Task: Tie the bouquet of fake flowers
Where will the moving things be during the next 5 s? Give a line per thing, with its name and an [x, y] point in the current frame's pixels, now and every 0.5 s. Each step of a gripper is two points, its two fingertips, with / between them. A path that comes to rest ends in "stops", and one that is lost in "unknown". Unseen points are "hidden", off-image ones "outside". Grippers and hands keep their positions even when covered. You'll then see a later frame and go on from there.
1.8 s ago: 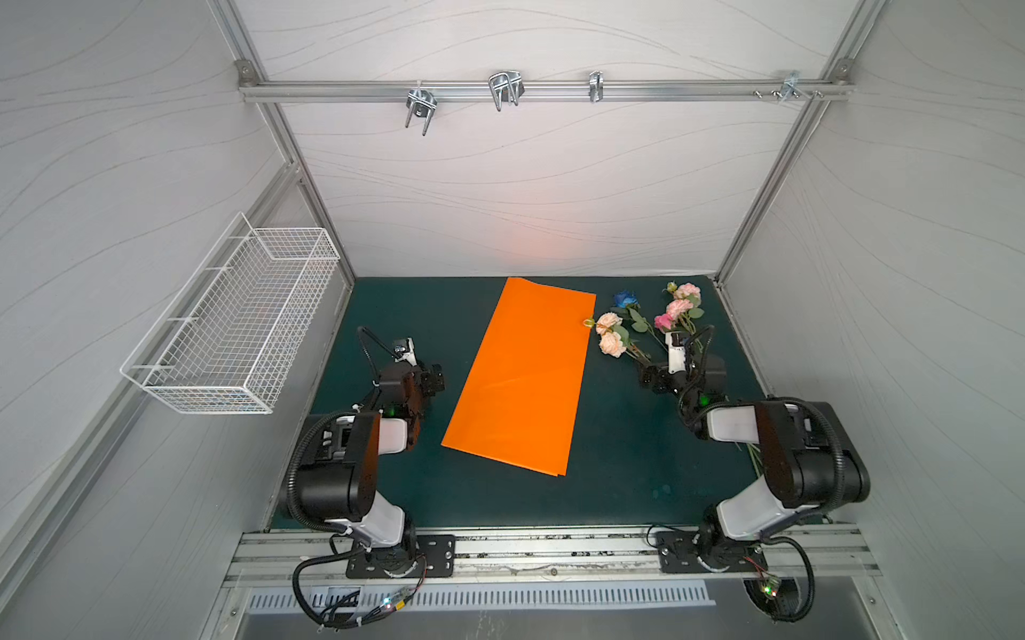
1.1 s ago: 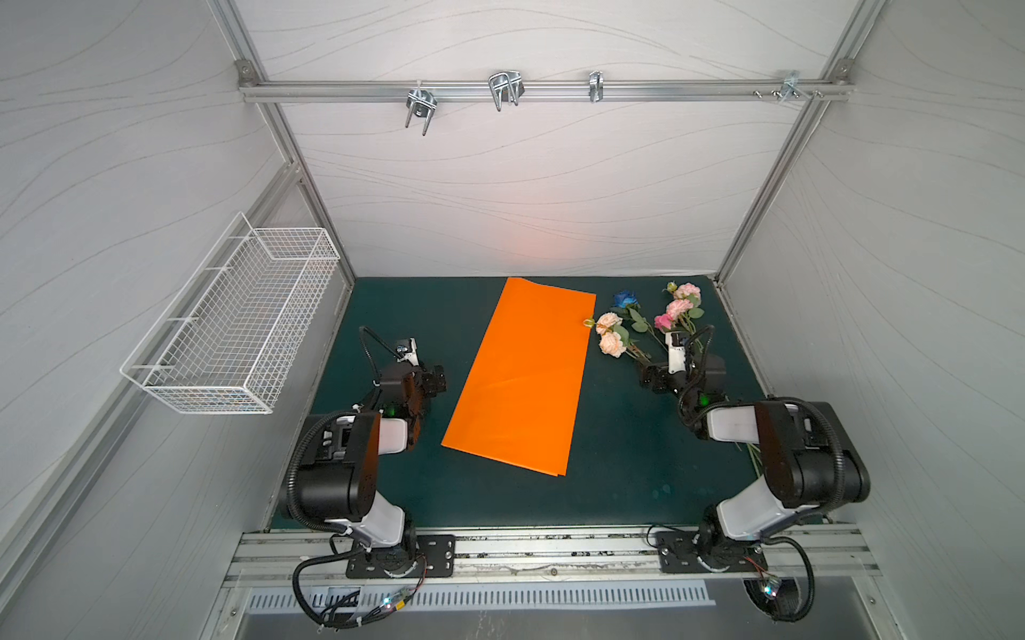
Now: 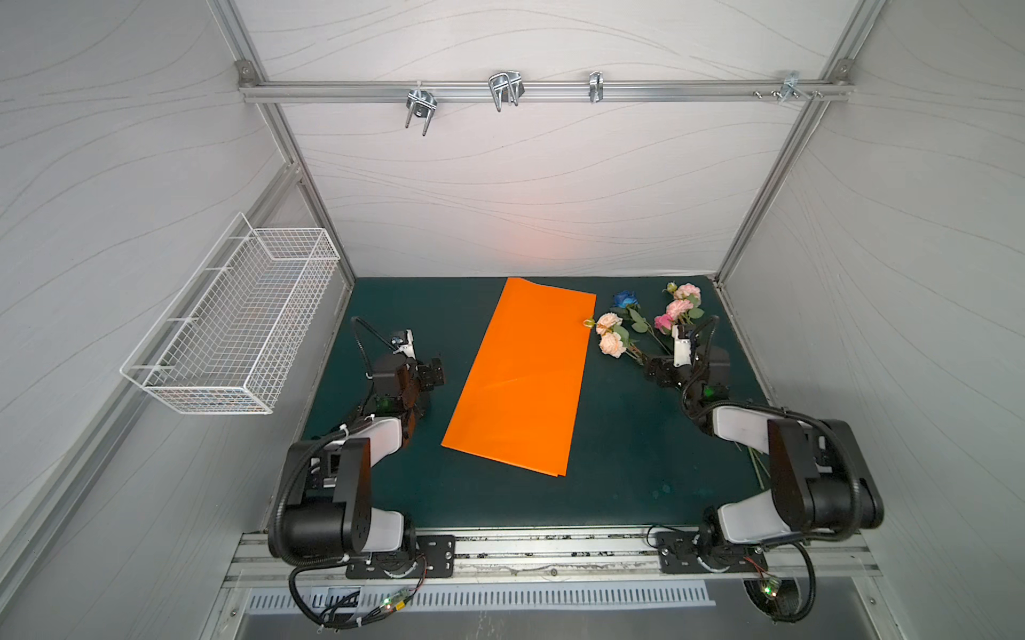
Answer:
orange wrapping paper: [522, 376] [522, 376] [522, 376] [522, 376] [522, 376] [522, 372] [524, 370] [523, 380] [511, 398] [503, 400] [492, 391]
robot's left gripper: [402, 359]/[438, 355] [447, 359]/[481, 357] [534, 427]/[562, 459] [545, 456]/[561, 493] [555, 447]/[566, 477] [553, 448]/[553, 448] [552, 417]/[552, 417] [514, 371]/[514, 371] [489, 351]/[489, 351] [463, 344]/[463, 344] [437, 335]/[437, 334]
robot's right gripper: [642, 355]/[676, 352] [626, 355]/[663, 357] [645, 384]/[685, 393] [652, 383]/[694, 393] [657, 380]/[698, 392] [657, 380]/[698, 392] [646, 385]/[686, 395] [598, 418]/[634, 418] [573, 416]/[608, 417] [538, 386]/[553, 384] [532, 391]/[544, 390]

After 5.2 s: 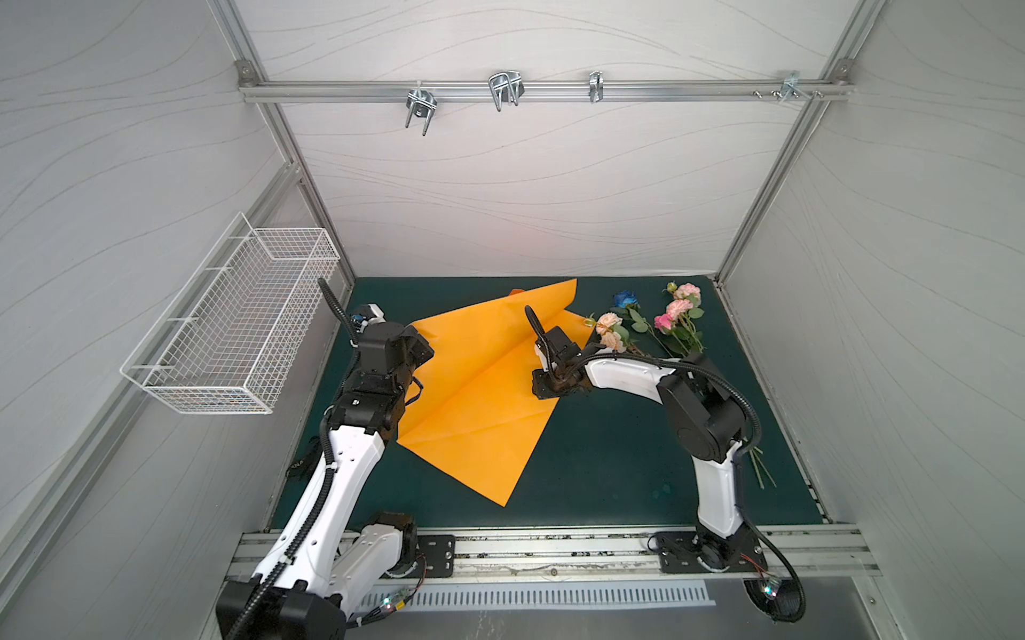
robot's left gripper: [412, 333]/[412, 333] [369, 350]/[369, 350] [355, 338]/[355, 338] [336, 345]/[373, 320] [446, 347]/[481, 343] [495, 394]/[522, 399] [504, 406]/[515, 407] [516, 399]/[518, 399] [509, 392]/[517, 392] [462, 361]/[472, 358] [438, 340]/[453, 335]
robot's right gripper: [534, 391]/[546, 389] [547, 387]/[559, 386] [552, 395]/[571, 392] [551, 406]/[573, 400] [557, 396]/[578, 395] [579, 373]/[597, 381] [569, 362]/[581, 372] [561, 362]/[568, 370] [564, 376]/[565, 376] [583, 373]/[584, 373] [594, 383]/[595, 384]

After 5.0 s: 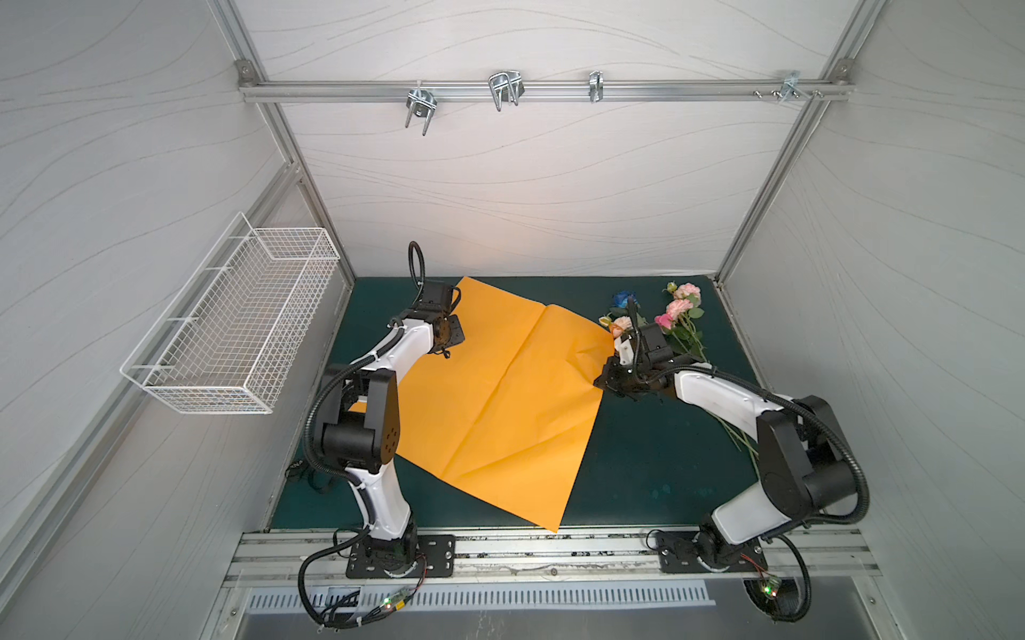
orange wrapping paper: [489, 398] [487, 400] [492, 389] [489, 388] [491, 386] [506, 377] [522, 375] [533, 381] [529, 389] stops
robot's left gripper: [438, 340]/[453, 335] [445, 358]/[459, 352] [429, 378]/[453, 363] [407, 455]/[435, 422] [422, 447]/[439, 424] [424, 413]/[432, 404] [430, 404]/[434, 399] [429, 410]/[436, 402] [419, 409]/[435, 391] [432, 409]/[460, 382] [463, 413]/[490, 390]
robot's right gripper: [594, 383]/[595, 384] [588, 389]/[589, 389] [590, 372]/[591, 373] [589, 373]/[590, 374] [590, 377]/[590, 378] [597, 393]/[597, 394] [608, 422]/[609, 422] [612, 423]/[627, 431] [662, 387]/[683, 399] [680, 391]/[703, 403] [658, 378]/[685, 384]

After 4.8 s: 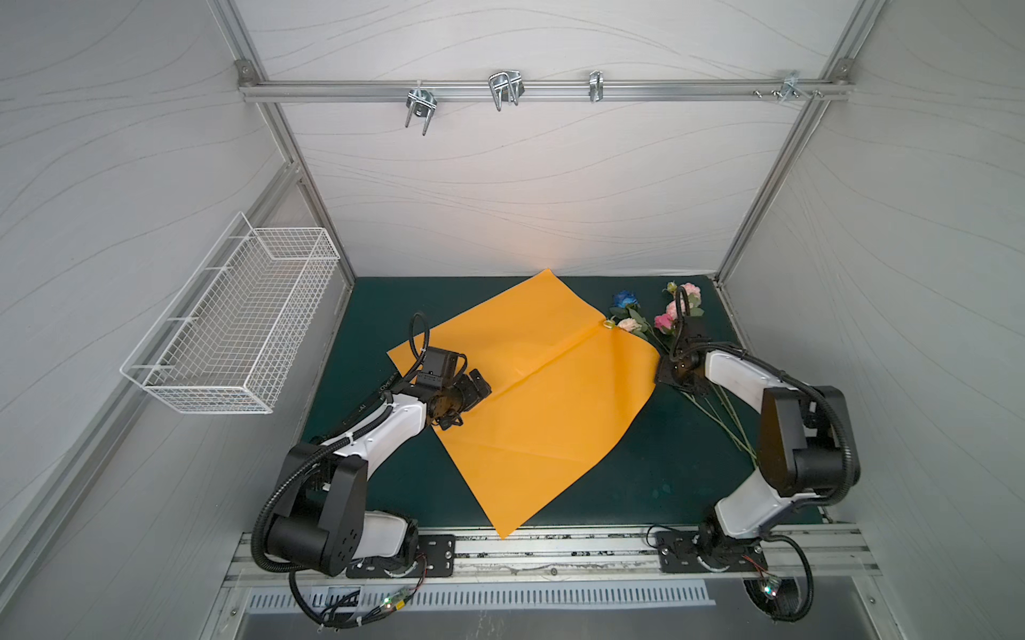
peach flower spray: [669, 376] [669, 379] [662, 386] [667, 345] [589, 336] [536, 337] stops
blue rose: [661, 350] [667, 351] [686, 355] stops
robot's right gripper: [662, 379]/[690, 387] [657, 373]/[680, 376] [666, 366]/[668, 366] [671, 327]/[674, 327] [593, 314]/[595, 314] [529, 317]/[530, 317] [538, 316]/[540, 316] [531, 312]/[542, 316] [548, 302]/[565, 308] [688, 329]/[711, 337] [730, 370]/[755, 386]

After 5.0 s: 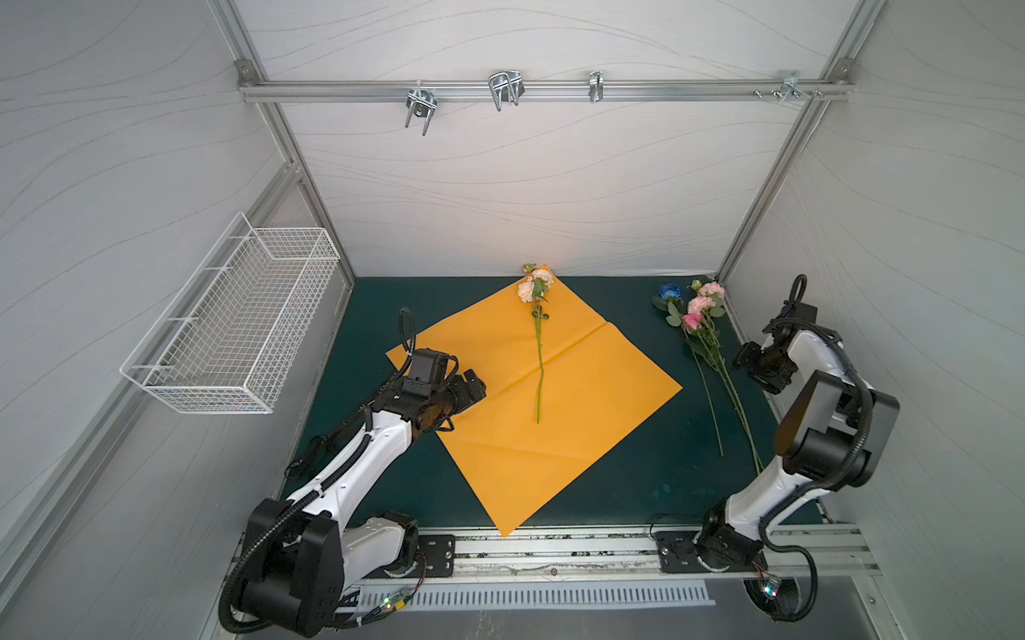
light pink flower spray: [722, 368] [716, 367] [712, 366] [710, 365] [712, 358] [699, 325] [635, 312] [570, 308] [554, 319] [543, 328] [543, 333]
robot's right gripper: [732, 368]/[756, 384] [710, 378]/[726, 391] [703, 370]/[714, 378] [707, 377]/[712, 381] [711, 376]/[713, 377] [702, 339]/[704, 340] [601, 316]/[602, 316] [563, 321]/[564, 321] [546, 331]/[547, 331] [536, 341]/[537, 341] [533, 340]/[545, 345]

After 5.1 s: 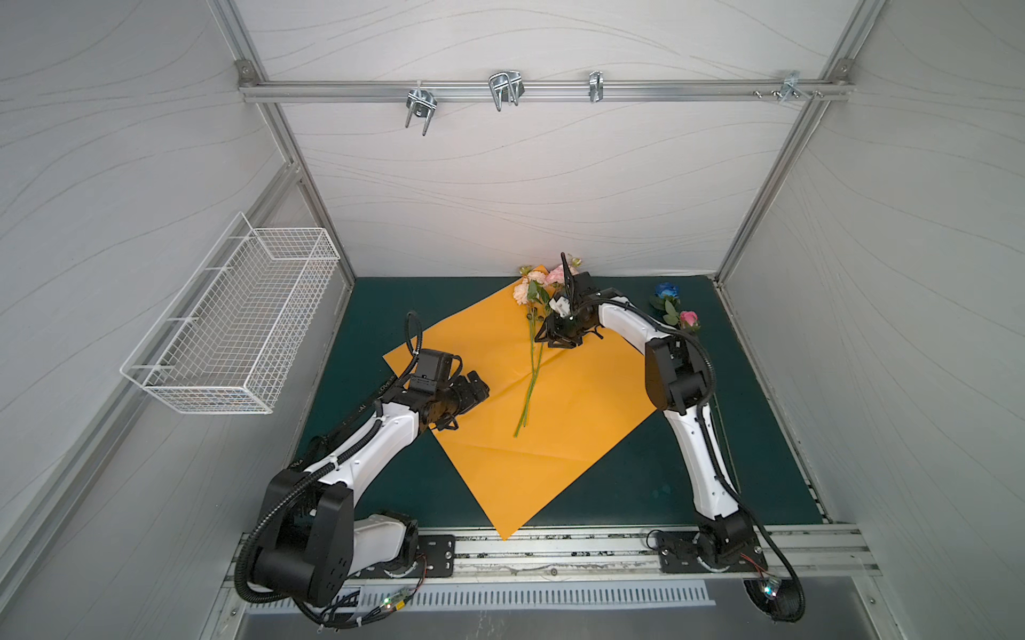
blue rose: [692, 358] [692, 358] [692, 358] [692, 358] [692, 358] [692, 358] [674, 353] [661, 349] stops
robot's right gripper: [535, 339]/[547, 344] [541, 334]/[548, 336] [538, 329]/[544, 330] [571, 327]/[585, 325] [693, 345]/[712, 351] [704, 369]/[720, 375] [713, 385]/[715, 386] [705, 360]/[706, 360] [578, 322]/[578, 322] [703, 353]/[716, 363] [711, 384]/[727, 395]

